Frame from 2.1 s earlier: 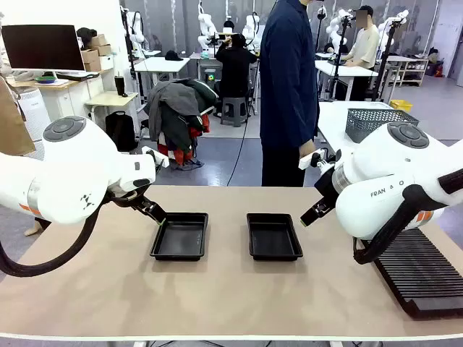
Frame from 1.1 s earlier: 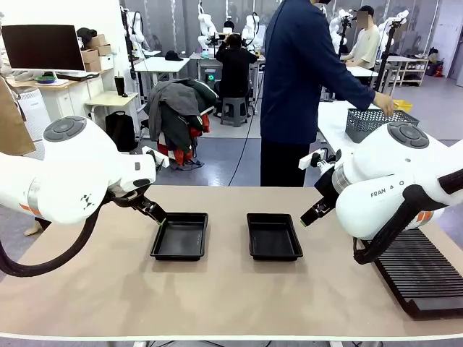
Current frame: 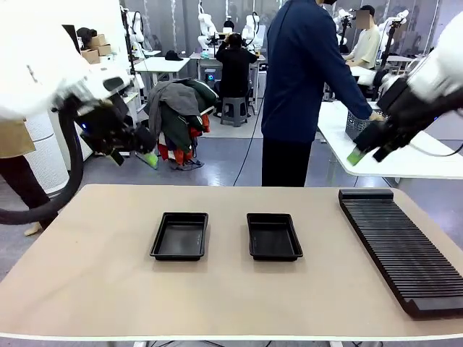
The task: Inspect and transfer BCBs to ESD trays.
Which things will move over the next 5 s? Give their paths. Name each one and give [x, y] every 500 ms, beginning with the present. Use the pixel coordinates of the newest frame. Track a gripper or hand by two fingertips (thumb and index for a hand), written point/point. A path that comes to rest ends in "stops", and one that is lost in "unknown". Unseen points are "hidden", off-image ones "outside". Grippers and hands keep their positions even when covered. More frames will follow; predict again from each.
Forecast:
green circuit board: hidden [408, 82] [373, 75] [367, 76] [369, 78] [374, 79] [375, 74] [374, 77] [372, 83] stops
hand on the left: [385, 123]/[389, 127] [402, 77]/[404, 84] [373, 72]/[376, 75] [372, 67]/[375, 72] [360, 77]/[363, 82] [346, 90]/[348, 96] [365, 74]/[367, 79] [368, 77]/[371, 82] [370, 82]/[373, 86] [372, 83]/[376, 87] [373, 80]/[379, 87]
hand on the right: outside outside [364, 67]/[370, 67] [365, 68]/[373, 65] [369, 70]/[379, 65] [373, 72]/[384, 65] [372, 69]/[380, 63] [365, 73]/[371, 74] [362, 77]/[367, 78] [360, 80]/[365, 80] outside
robot's left gripper: [153, 164]/[123, 163] [126, 120]/[95, 131] [104, 88]/[73, 108] [97, 79]/[67, 104] [94, 74]/[63, 99] [90, 62]/[57, 89] [88, 57]/[52, 83] [84, 57]/[47, 81] stops
robot's right gripper: [374, 162]/[350, 164] [426, 125]/[405, 112] outside/[441, 97] outside/[455, 85] outside/[460, 81] outside outside outside stops

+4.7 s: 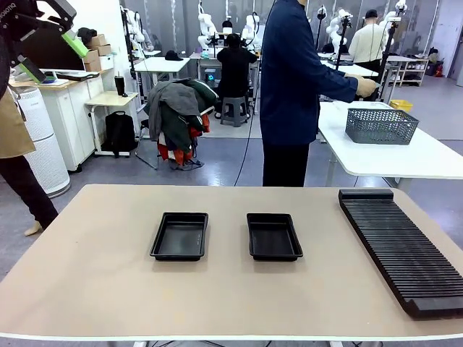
green circuit board: [370, 85] [373, 82] [376, 79] [377, 77] [377, 78] [376, 78] [370, 77] [361, 76] [342, 91] [367, 127] [391, 186]
hand on the left: [373, 82]/[378, 87] [374, 78]/[379, 86] [374, 73]/[381, 86] [375, 72]/[381, 86] [377, 77]/[379, 86] [378, 81]/[377, 86] [373, 77]/[373, 84] [365, 72]/[366, 80] [342, 85]/[341, 96] [296, 134]/[291, 143] [266, 161]/[261, 167]
hand on the right: [360, 80]/[365, 81] outside outside outside outside outside outside [355, 66]/[360, 63] [345, 84]/[349, 87] [372, 119]/[376, 124] [397, 177]/[403, 182]

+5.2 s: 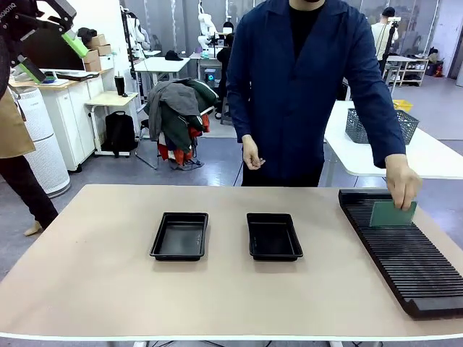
green circuit board: [393, 214] [393, 223] stops
green circuit board: hidden hidden hidden hidden hidden hidden hidden hidden [391, 121] [387, 95] [380, 78]
hand on the left: [263, 161]/[258, 168] [261, 159]/[256, 167] [251, 169]/[245, 176] [262, 167]/[257, 173] [308, 144]/[307, 150] [355, 107]/[356, 114] [378, 116]/[384, 118] [380, 121]/[385, 126] [388, 118]/[392, 121] [393, 87]/[396, 92] [386, 68]/[389, 74]
hand on the right: [398, 205]/[405, 210] [395, 213]/[401, 220] [362, 178]/[369, 184] [338, 151]/[344, 156] outside outside outside outside outside outside outside
robot's right gripper: outside outside outside outside outside outside outside/[461, 127] [447, 150]/[447, 160] [430, 173]/[440, 191] [414, 189]/[427, 209] [403, 200]/[415, 221]

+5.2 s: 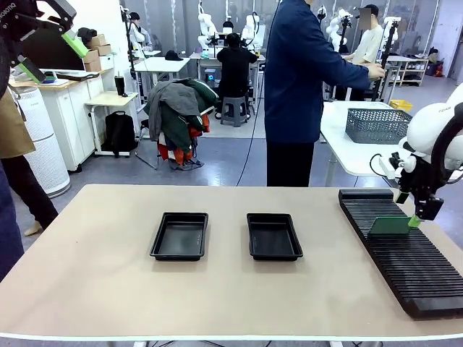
green circuit board: [376, 77] [374, 80] [373, 82] [373, 84] [372, 85] [378, 83] [381, 84] [381, 85] [380, 85] [380, 85] [386, 78]
hand on the left: [381, 69]/[384, 74] [383, 69]/[386, 74] [376, 74]/[379, 79] [370, 80]/[372, 85] [364, 85]/[365, 90] [374, 83]/[377, 88] [381, 83]/[383, 88] [381, 84]/[383, 89] [382, 84]/[384, 88] [381, 85]/[385, 90] [383, 76]/[388, 87]
hand on the right: outside [370, 69]/[379, 67] [370, 72]/[379, 70] [370, 75]/[380, 74] [370, 77]/[380, 77] [369, 76]/[378, 76] [368, 77]/[375, 77] [366, 78]/[373, 78] [367, 77]/[373, 78] [366, 77]/[372, 78] outside
robot's right gripper: [400, 203]/[413, 224] [397, 208]/[409, 229] [397, 211]/[411, 233] [396, 212]/[410, 233] [396, 213]/[409, 233] [397, 217]/[407, 233] [399, 221]/[406, 232] [400, 223]/[403, 228] [400, 224]/[400, 224] stops

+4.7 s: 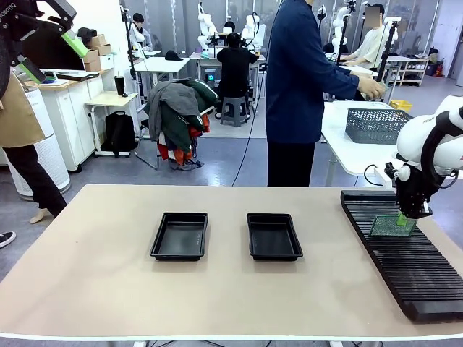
green circuit board: [394, 226] [394, 224] [400, 214] [404, 208] [405, 207] [413, 205] [425, 212] [441, 233] [457, 253] [462, 262] [462, 261]
green circuit board: [381, 85] [390, 74] [383, 75] [382, 76] [372, 76] [344, 93] [334, 122] [357, 161] [380, 200] [389, 220] [390, 220]
hand on the left: [381, 86]/[385, 91] [385, 69]/[391, 84] [382, 77]/[382, 84] [382, 79]/[381, 84] [370, 72]/[375, 85] [342, 86]/[344, 101] [315, 104]/[315, 119] [295, 121]/[299, 131] [275, 137]/[282, 144] [263, 145]/[273, 149] [259, 145]/[268, 150]
hand on the right: [365, 77]/[372, 77] outside outside outside [361, 67]/[367, 64] [339, 85]/[344, 87] [333, 114]/[336, 119] [358, 152]/[361, 157] [382, 191]/[386, 195] [391, 210]/[396, 215] [404, 188]/[422, 194]
robot's right gripper: [400, 223]/[400, 223] [401, 220]/[402, 221] [407, 211]/[408, 211] [413, 203]/[413, 203] [412, 204]/[413, 204] [414, 203]/[414, 203] [432, 199]/[432, 200] [426, 202]/[426, 203] outside outside outside

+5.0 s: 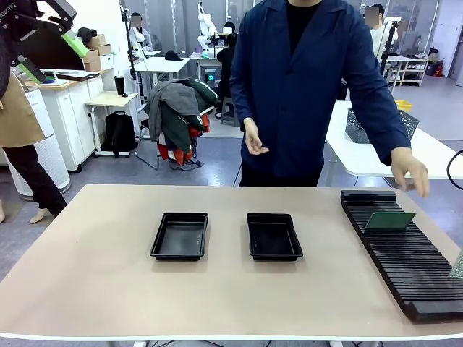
green circuit board: [462, 261] [462, 261] [462, 261] [462, 249] [389, 204] [324, 202] [260, 199] [207, 202] [193, 209] [180, 216] [177, 222]
hand on the left: [259, 145]/[268, 150] [258, 150]/[265, 154] [294, 145]/[294, 151] [329, 121]/[329, 130] [380, 85]/[381, 93] [381, 99]/[383, 106] [381, 113]/[385, 119] [382, 121]/[386, 127] [385, 96]/[389, 102] [388, 72]/[391, 78] [378, 67]/[382, 73]
hand on the right: [404, 188]/[422, 194] [333, 156]/[339, 158] [320, 155]/[323, 158] outside outside outside outside outside outside outside outside
robot's right gripper: outside outside outside outside [404, 201]/[404, 201] [311, 179]/[311, 179] [249, 188]/[249, 188] [214, 201]/[213, 200] [192, 207]/[192, 206] [182, 213]/[182, 212] [181, 221]/[181, 220]

